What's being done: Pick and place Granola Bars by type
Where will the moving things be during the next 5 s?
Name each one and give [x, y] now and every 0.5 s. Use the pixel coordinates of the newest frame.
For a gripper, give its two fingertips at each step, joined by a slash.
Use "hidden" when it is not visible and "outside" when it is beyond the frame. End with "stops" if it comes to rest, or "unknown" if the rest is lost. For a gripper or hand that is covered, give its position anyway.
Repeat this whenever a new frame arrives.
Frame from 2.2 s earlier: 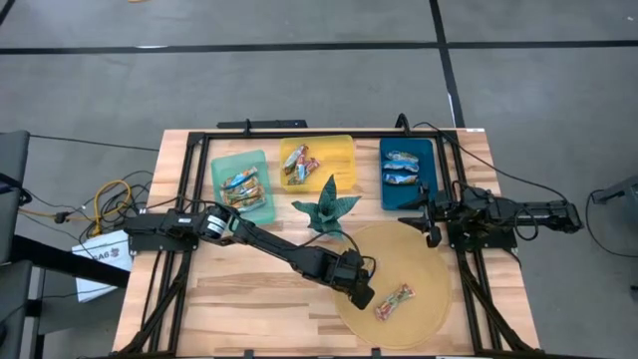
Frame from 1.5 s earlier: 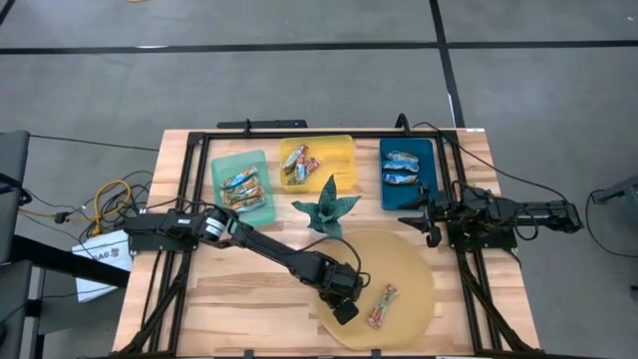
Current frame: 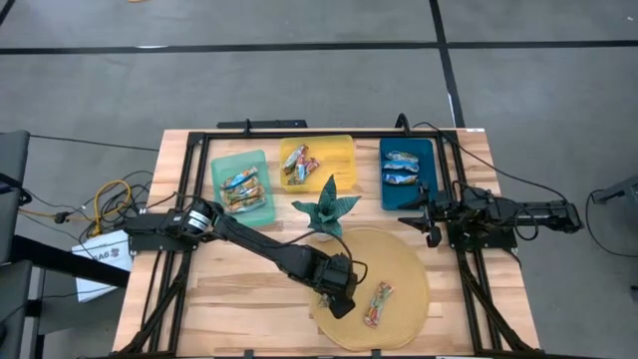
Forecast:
orange and blue granola bar: [330, 287] [330, 287] [330, 287] [330, 287] [337, 291] [371, 282] [390, 267] [386, 244] [364, 202] [334, 165] hidden
robot's left gripper: [333, 284]/[340, 295] [335, 285]/[341, 296] [334, 288]/[340, 299] [335, 291]/[337, 294] [346, 296]/[347, 298] [379, 285]/[379, 287] [394, 264]/[395, 266] [392, 251]/[393, 253] [373, 202]/[374, 204] [308, 156]/[310, 157] [249, 149]/[251, 151]

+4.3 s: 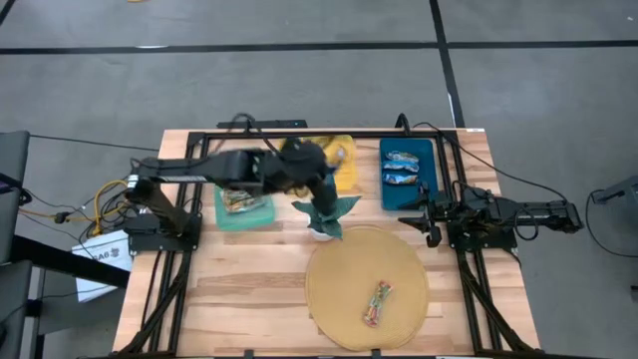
orange and blue granola bar: [334, 165] hidden hidden hidden [245, 202] [247, 207] hidden hidden hidden hidden [251, 216]
robot's left gripper: [337, 170]/[338, 171] [271, 149]/[273, 151] [245, 148]/[247, 149] [234, 165]/[236, 166] [239, 199]/[240, 201] [246, 203]/[246, 204] [247, 201]/[247, 203] [249, 202]/[249, 205] [251, 195]/[252, 201] [258, 173]/[261, 180] [274, 224]/[272, 231]

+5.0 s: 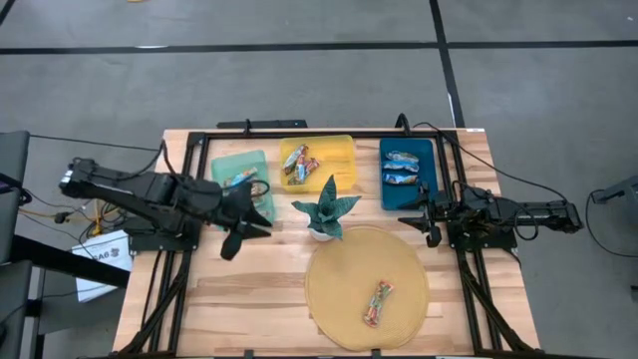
robot's left gripper: [274, 224]/[272, 231] [265, 221]/[266, 228] [261, 230]/[259, 238] [260, 235]/[257, 243] [247, 234]/[244, 241] [241, 220]/[239, 228] [245, 214]/[244, 222] [245, 236]/[242, 243] stops

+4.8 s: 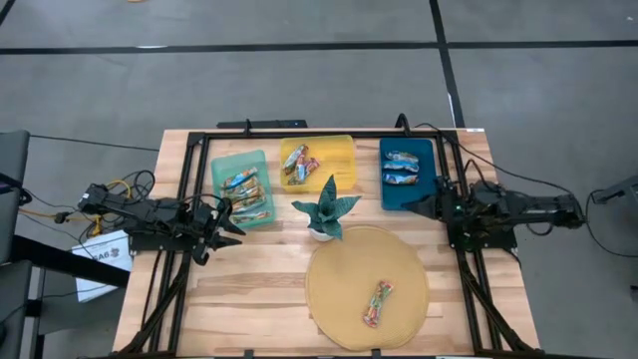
pink and blue granola bar: [378, 304] [378, 304] [378, 304] [378, 304] [378, 304] [378, 304] [378, 304] [373, 302] [352, 291] [357, 259] [358, 220]
robot's right gripper: [402, 207]/[400, 206] [398, 248]/[394, 237] [409, 275]/[400, 266] [409, 290]/[399, 282] [394, 298]/[385, 290] [384, 302]/[375, 295] [379, 298]/[373, 293] [375, 295]/[374, 295] [353, 293]/[353, 293] [354, 259]/[353, 258] [358, 229]/[358, 228]

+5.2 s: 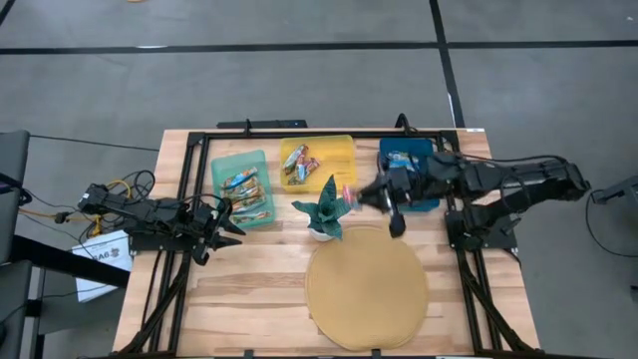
pink and blue granola bar: [352, 197] [358, 140] [357, 110] [346, 110] [337, 126] [335, 147] [336, 153] [335, 163] stops
robot's right gripper: [351, 202]/[350, 201] [354, 135]/[354, 134] [358, 113]/[359, 113] [345, 118]/[345, 118] [334, 129]/[334, 129] [334, 151]/[334, 151] [333, 156]/[336, 157] [332, 155]/[338, 157] [329, 152]/[335, 152] [346, 152]/[350, 146] [377, 202]/[376, 193]

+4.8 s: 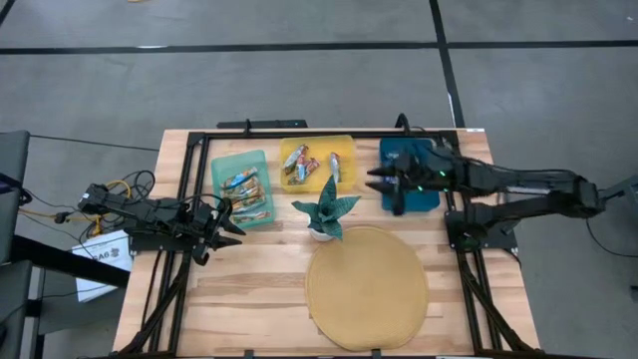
robot's right gripper: [364, 182]/[366, 172] [391, 219]/[390, 210] [405, 237]/[401, 228] [410, 242]/[407, 233] [411, 250]/[407, 241] stops

